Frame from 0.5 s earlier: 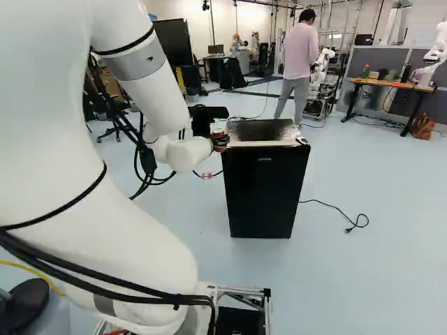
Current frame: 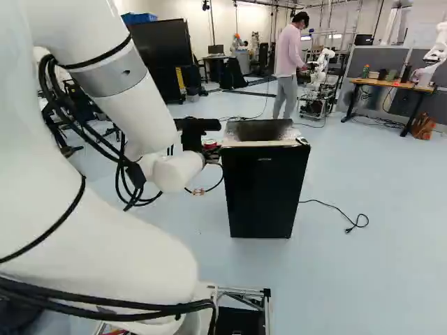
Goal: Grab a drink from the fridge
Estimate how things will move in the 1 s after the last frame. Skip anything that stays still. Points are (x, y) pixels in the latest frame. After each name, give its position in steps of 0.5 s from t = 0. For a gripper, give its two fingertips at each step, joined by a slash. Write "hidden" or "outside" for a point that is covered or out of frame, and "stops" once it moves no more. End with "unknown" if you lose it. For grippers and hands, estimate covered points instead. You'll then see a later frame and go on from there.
red soda can: (210, 152) (206, 161) (205, 163)
black robot gripper: (205, 149)/(221, 150) (200, 158)/(217, 159) (199, 161)/(216, 162)

